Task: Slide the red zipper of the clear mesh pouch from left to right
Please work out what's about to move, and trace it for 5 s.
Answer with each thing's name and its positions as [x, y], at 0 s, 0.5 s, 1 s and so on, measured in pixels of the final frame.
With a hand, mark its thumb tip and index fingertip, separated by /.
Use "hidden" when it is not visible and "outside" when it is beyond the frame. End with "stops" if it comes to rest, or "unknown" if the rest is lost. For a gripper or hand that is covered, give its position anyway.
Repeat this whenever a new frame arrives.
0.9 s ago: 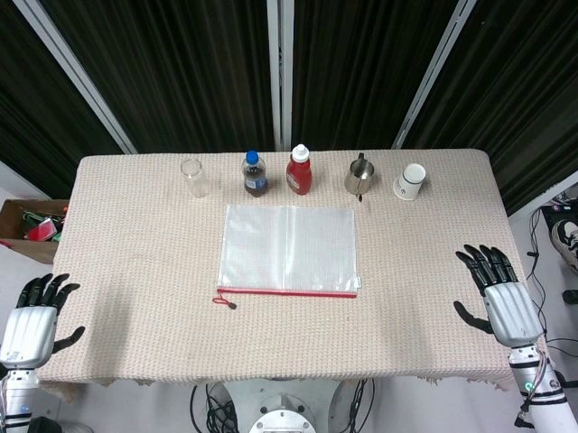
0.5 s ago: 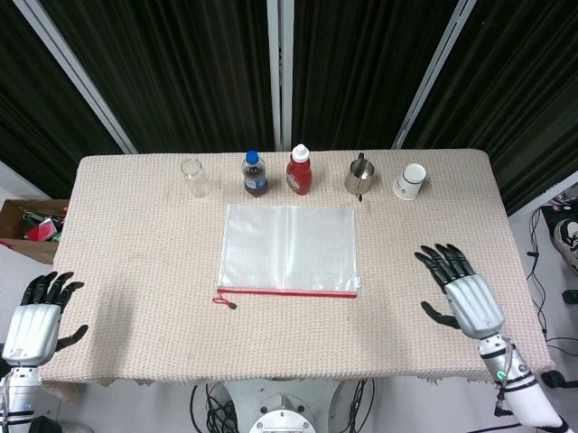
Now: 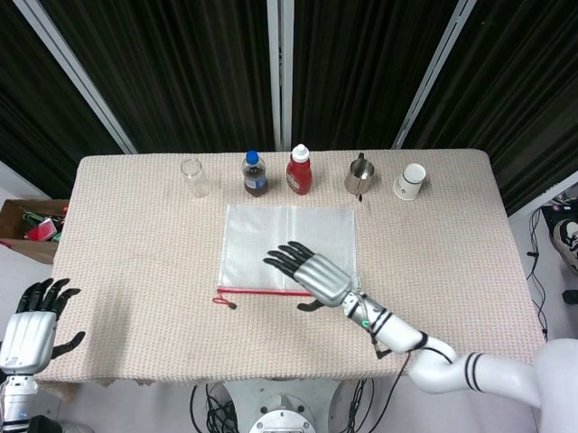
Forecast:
left robot hand: [84, 332]/[79, 290] [78, 333]/[73, 291] [71, 336]/[65, 294] [73, 337]/[67, 296] [73, 337]/[67, 296] [75, 337]/[68, 295] [78, 335]/[72, 294] [95, 329]/[92, 288] [154, 307]/[158, 267] [200, 300]/[206, 262] [223, 301]/[227, 266]
right robot hand: [298, 307]/[264, 261] [253, 302]/[213, 263] [221, 312]/[180, 278] [220, 310]/[192, 291] [217, 308]/[200, 297] [217, 307]/[204, 300] [215, 305]/[204, 299] [213, 302]/[203, 297] [214, 304]/[204, 299] [216, 301]/[206, 296] [216, 298]/[206, 293]

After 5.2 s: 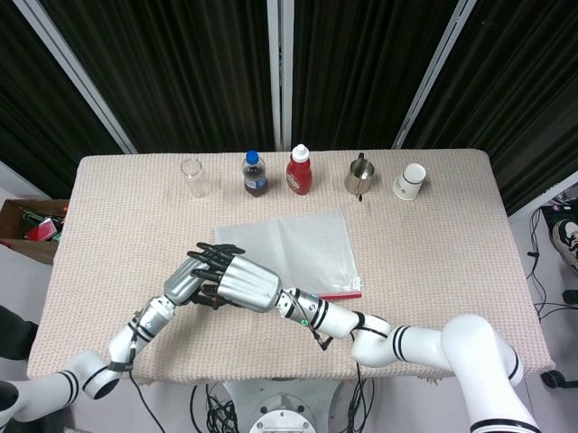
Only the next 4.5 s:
clear mesh pouch with red zipper: [286, 259] [284, 260] [283, 260] [278, 259] [269, 257] [258, 254] [254, 250] [258, 248] [268, 244] [268, 244]
left robot hand: [228, 300]/[232, 268] [228, 300]/[231, 281] [229, 300]/[230, 288] [230, 295]/[229, 286] [221, 289]/[220, 281] [206, 277]/[203, 272] [191, 273]/[187, 268] [188, 281]/[189, 265] [156, 289]/[160, 252] [104, 284]/[104, 244]
right robot hand: [215, 298]/[205, 292] [216, 296]/[206, 291] [227, 297]/[217, 292] [241, 297]/[232, 292] [252, 296]/[246, 290] [283, 291]/[278, 284] [325, 286]/[320, 280] [358, 283]/[343, 262] [403, 273]/[382, 227] [439, 265]/[433, 215]

